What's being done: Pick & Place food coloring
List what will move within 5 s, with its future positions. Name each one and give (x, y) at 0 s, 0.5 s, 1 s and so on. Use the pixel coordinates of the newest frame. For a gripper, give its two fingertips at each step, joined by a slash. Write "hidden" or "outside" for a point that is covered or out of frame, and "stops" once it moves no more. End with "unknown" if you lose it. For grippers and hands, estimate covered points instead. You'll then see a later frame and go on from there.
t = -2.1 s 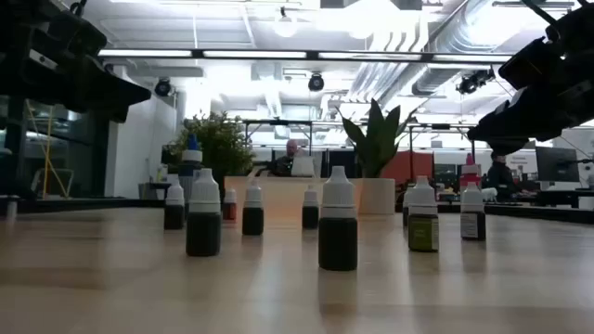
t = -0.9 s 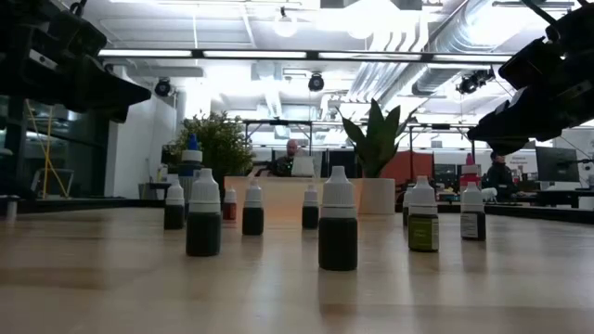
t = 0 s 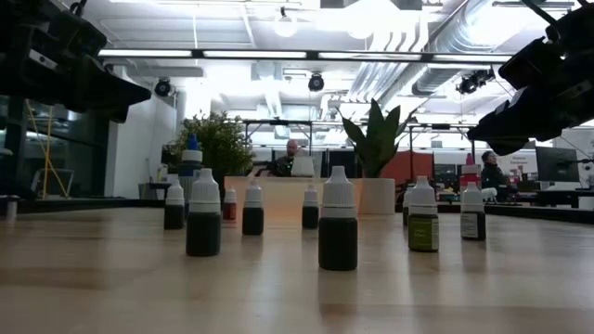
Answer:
robot's left gripper: (146, 99)/(146, 99) (146, 99)/(146, 99) (146, 99)/(146, 99) (147, 99)/(146, 99) (145, 27)/(145, 26) (145, 41)/(135, 26) (154, 68)/(136, 56) (166, 93)/(148, 88) (177, 121)/(166, 121) (183, 135)/(174, 127) (186, 152)/(178, 149)

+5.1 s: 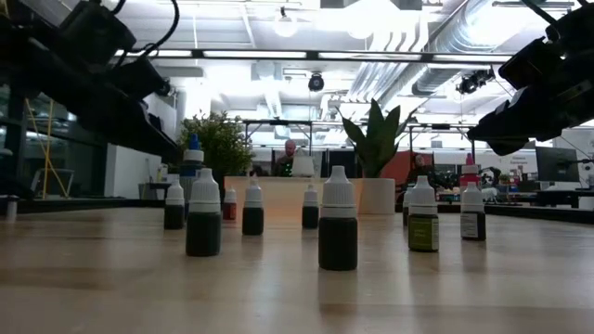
blue-capped food coloring bottle: (191, 178) (192, 178) (193, 178) (204, 165) (230, 118) (273, 91) (305, 96) (302, 110) (292, 136) (284, 163) (277, 174)
robot's left gripper: (187, 157)/(180, 155) (198, 158)/(192, 156) (196, 159)/(194, 159) (202, 151)/(201, 149) (227, 100)/(232, 97) (274, 70)/(282, 69) (312, 76)/(321, 76) (300, 98)/(309, 97) (287, 122)/(296, 123) (283, 146)/(291, 147) (272, 158)/(281, 158)

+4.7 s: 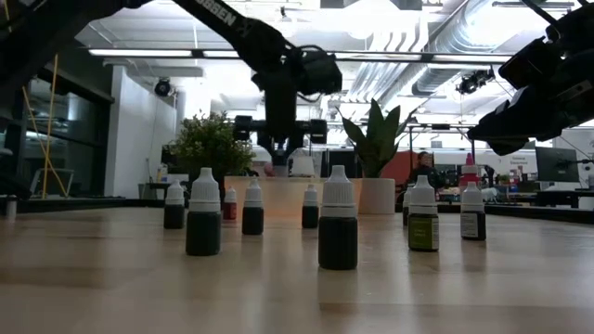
blue-capped food coloring bottle: (280, 172) (274, 176) (268, 181) (263, 183) stops
robot's left gripper: (276, 154)/(285, 155) (271, 162)/(280, 163) (266, 165)/(275, 166) (257, 166)/(265, 168) (255, 172)/(264, 173) (251, 167)/(268, 169) (264, 156)/(282, 158) (274, 102)/(291, 106) (249, 42)/(265, 50) (217, 16)/(231, 20) (159, 20)/(159, 15)

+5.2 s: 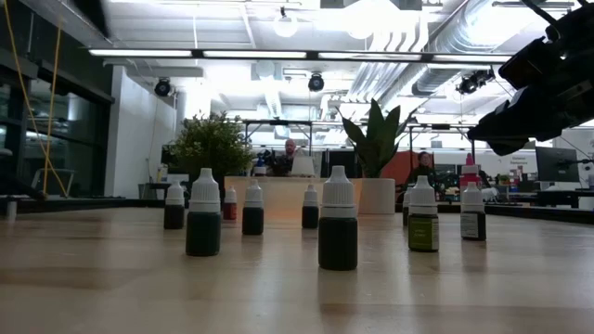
robot's left gripper: (107, 38)/(104, 31) (9, 55)/outside (92, 73)/(75, 50) (48, 87)/(10, 55) outside outside outside outside outside outside outside

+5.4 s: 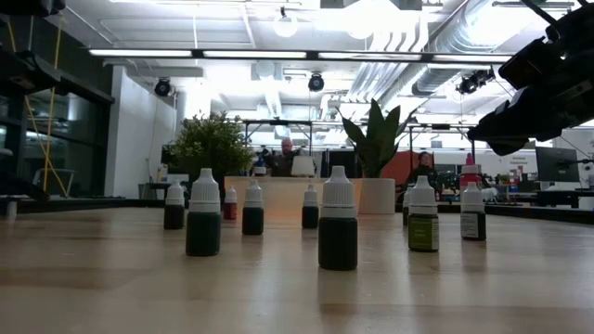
purple-capped food coloring bottle: hidden hidden hidden hidden (2, 82) hidden hidden hidden (309, 2) (298, 9) (296, 56)
robot's left gripper: outside outside outside outside outside outside outside outside outside outside (295, 44)/(300, 42)

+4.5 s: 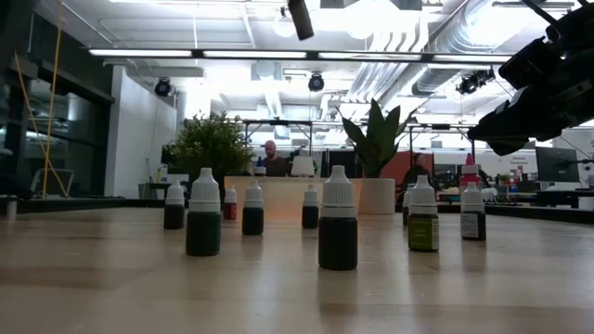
purple-capped food coloring bottle: (298, 9) (296, 56) (286, 86) (276, 117) (267, 150) (263, 170) (263, 173) (258, 173) (257, 176) (257, 180) (256, 184)
robot's left gripper: outside (295, 44)/(300, 42) (289, 101)/(297, 100) (277, 114)/(286, 114) (263, 142)/(272, 144) (261, 162)/(270, 164) (261, 162)/(270, 163) (255, 159)/(264, 160) (253, 160)/(263, 161) (247, 164)/(262, 166) (253, 157)/(268, 158)

